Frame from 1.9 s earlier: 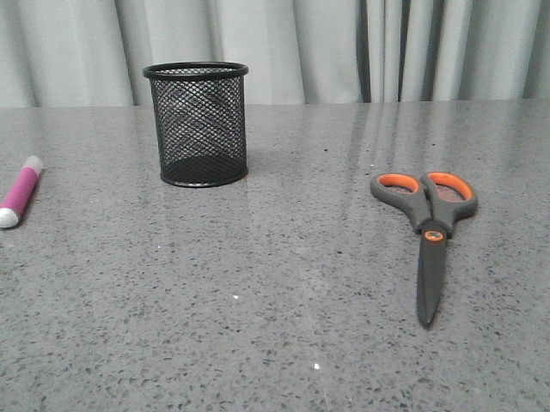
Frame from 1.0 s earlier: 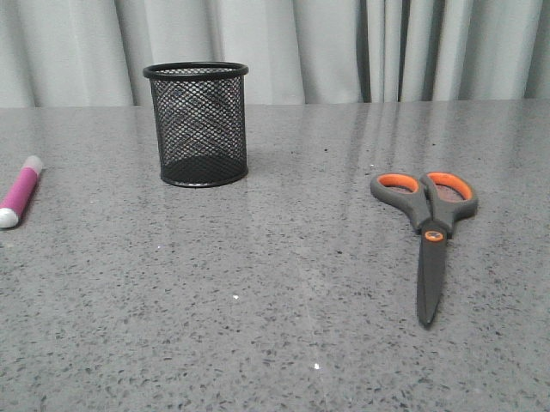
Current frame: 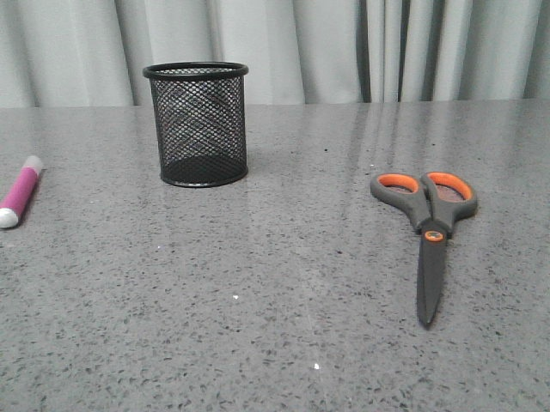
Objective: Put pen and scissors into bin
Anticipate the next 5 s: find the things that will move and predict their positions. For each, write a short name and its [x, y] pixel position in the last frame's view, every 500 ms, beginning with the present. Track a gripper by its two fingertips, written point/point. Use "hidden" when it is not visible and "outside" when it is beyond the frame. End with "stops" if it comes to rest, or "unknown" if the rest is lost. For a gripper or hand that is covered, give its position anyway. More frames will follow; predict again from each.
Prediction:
pink pen with white cap: [20, 191] [20, 191] [20, 191] [20, 191] [20, 191] [20, 191] [20, 187] [49, 39] [151, 6] [203, 38] [201, 96]
robot's left gripper: outside outside outside outside outside [6, 165]/[36, 156] [14, 200]/[37, 195] outside outside [224, 31]/[233, 28] outside

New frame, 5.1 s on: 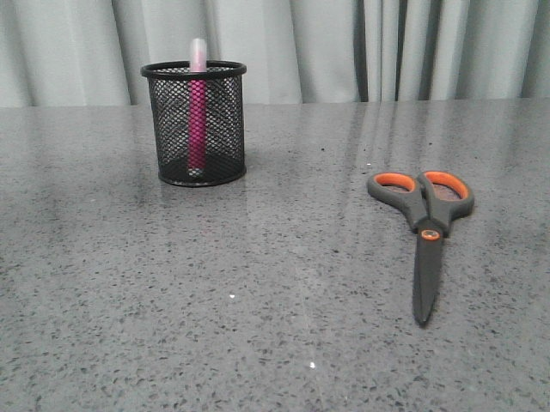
pink pen with white cap: [198, 108] [198, 108] [198, 108] [198, 108] [193, 108] [181, 107] [168, 105] [161, 105] stops
grey and orange scissors: [428, 230] [428, 230] [428, 230] [425, 222] [391, 193] [311, 140] [232, 87] [183, 58] [179, 65] [176, 73] [174, 76]
black mesh bin: [199, 124] [199, 124] [199, 124] [199, 124] [197, 123] [191, 123] [186, 123] stops
robot's right gripper: outside [383, 152]/[454, 153] [407, 199]/[490, 204] [417, 236]/[466, 237] [332, 64]/[356, 67] outside [160, 47]/[181, 49] [164, 38]/[206, 41] outside outside outside

